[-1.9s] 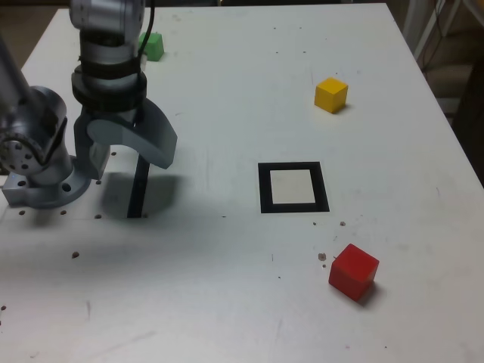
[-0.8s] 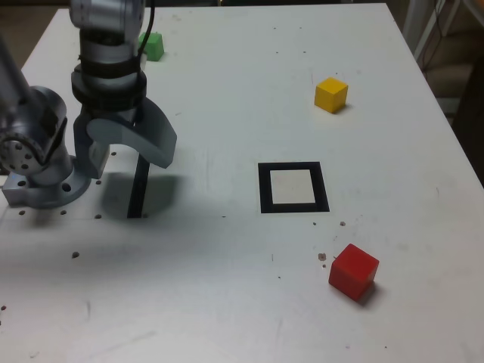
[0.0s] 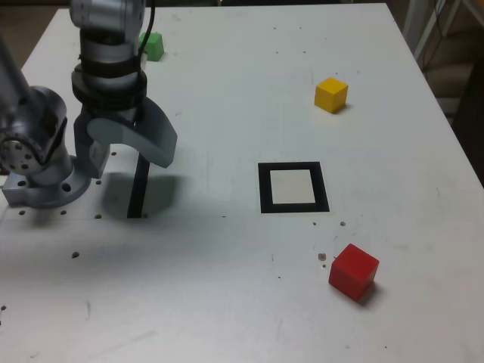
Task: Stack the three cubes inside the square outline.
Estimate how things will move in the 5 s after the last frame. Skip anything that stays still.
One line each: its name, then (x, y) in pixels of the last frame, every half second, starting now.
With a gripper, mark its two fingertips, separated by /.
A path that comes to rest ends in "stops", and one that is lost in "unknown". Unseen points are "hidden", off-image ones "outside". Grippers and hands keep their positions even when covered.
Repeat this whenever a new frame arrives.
gripper: (169, 180)/(103, 168) (169, 180)/(102, 168) (177, 179)/(110, 167) (193, 182)/(126, 168) (217, 189)/(148, 172) (253, 206)/(180, 181) (282, 215)/(208, 185) (309, 241)/(237, 199) (337, 271)/(270, 215) (367, 300)/(299, 242) (375, 315)/(312, 262)

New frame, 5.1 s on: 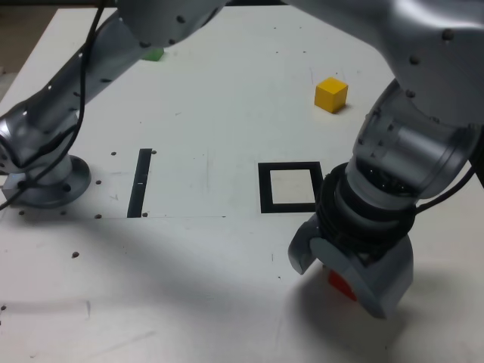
red cube: (354, 272) (354, 272) (344, 270) (331, 252) (304, 212) (289, 186) (285, 174) (287, 175) (289, 185) stops
gripper: (376, 316)/(315, 264) (347, 284)/(322, 263) (348, 286)/(325, 267) (341, 284)/(318, 266) (313, 222)/(288, 209) (299, 197)/(273, 189) (292, 177)/(267, 173) (297, 188)/(273, 184) (336, 193)/(271, 184) (326, 178)/(263, 170) (327, 145)/(264, 136)

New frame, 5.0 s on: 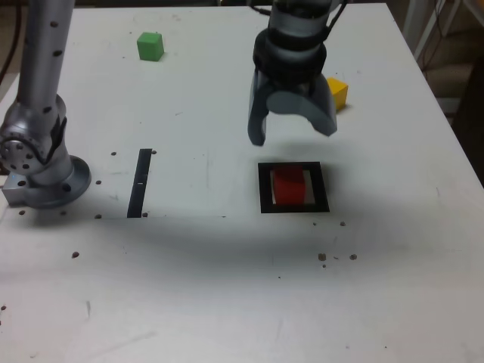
yellow cube: (331, 95) (331, 95) (331, 95) (331, 95) (331, 95) (330, 96) (327, 94) (321, 88) (303, 102) (286, 117) (276, 139)
gripper: (327, 145)/(264, 136) (335, 116)/(275, 100) (345, 101)/(292, 80) (351, 106)/(306, 79) (348, 120)/(315, 97) (334, 110)/(318, 99) (335, 112)/(319, 101) (332, 101)/(313, 92) (312, 113)/(290, 104) (295, 130)/(270, 123) (285, 155)/(259, 150)

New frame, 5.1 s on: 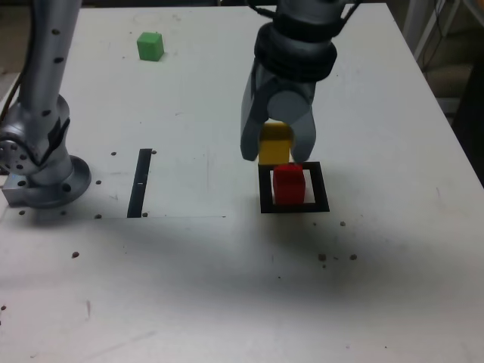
yellow cube: (275, 144) (287, 154) (290, 159) (293, 164) stops
gripper: (285, 160)/(259, 154) (296, 170)/(271, 165) (306, 177)/(276, 171) (338, 183)/(271, 168) (319, 155)/(251, 142) (280, 122)/(216, 110) (247, 93)/(187, 79) (212, 63)/(155, 49) (189, 45)/(135, 30) (177, 27)/(126, 10) (172, 35)/(124, 18)

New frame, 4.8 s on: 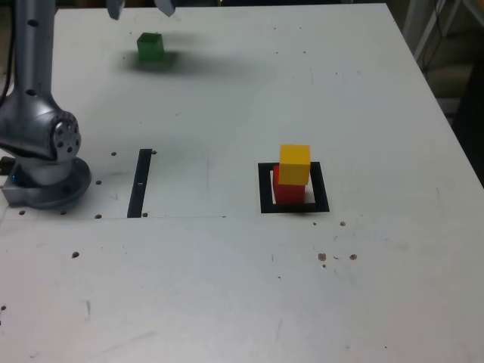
green cube: (150, 46) (150, 46) (150, 46) (149, 47) (148, 48) (166, 50) (185, 52) (203, 54) (230, 73) (256, 99) (278, 128)
gripper: (172, 31)/(123, 14) (172, 47)/(126, 30) (156, 57)/(133, 48) (155, 56)/(139, 50) (159, 56)/(143, 51) (173, 48)/(156, 44) (196, 44)/(177, 40) (216, 65)/(195, 59) (245, 84)/(222, 76) (268, 113)/(244, 106) (289, 143)/(264, 135)

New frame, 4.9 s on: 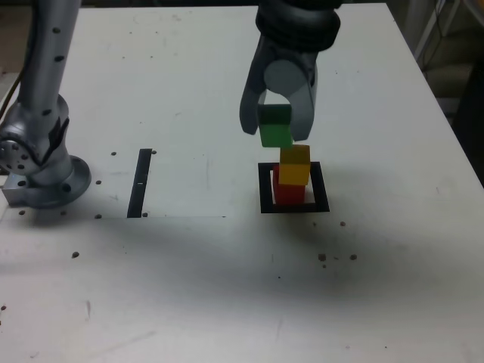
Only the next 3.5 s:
green cube: (275, 126) (287, 136) (294, 142) stops
gripper: (287, 138)/(263, 130) (298, 148)/(274, 141) (346, 160)/(275, 139) (343, 149)/(271, 129) (293, 120)/(219, 103) (223, 122)/(151, 109) (187, 143)/(119, 132) (174, 169)/(108, 159)

